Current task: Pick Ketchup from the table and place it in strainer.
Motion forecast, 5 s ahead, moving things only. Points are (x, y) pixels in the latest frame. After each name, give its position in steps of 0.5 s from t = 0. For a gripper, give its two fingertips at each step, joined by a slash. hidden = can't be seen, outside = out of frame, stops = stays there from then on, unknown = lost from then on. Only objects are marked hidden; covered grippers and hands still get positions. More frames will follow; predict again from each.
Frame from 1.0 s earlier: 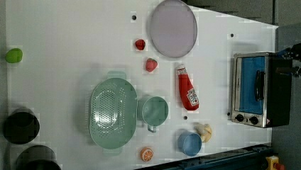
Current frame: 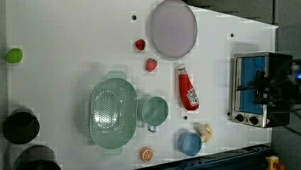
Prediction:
red ketchup bottle: (188, 89) (188, 89) (188, 89) (187, 88) (187, 85) (186, 87) (184, 90) (182, 93) (168, 98) (139, 103) (112, 110)
black robot gripper: (238, 88)/(254, 101) (214, 92)/(233, 97) (192, 95)/(213, 96) (181, 99)/(199, 97) (182, 94)/(197, 93) (181, 97)/(195, 96) (178, 101)/(193, 102) (176, 106)/(191, 108) (161, 111)/(177, 113) (133, 117)/(151, 118) (107, 122)/(128, 122)

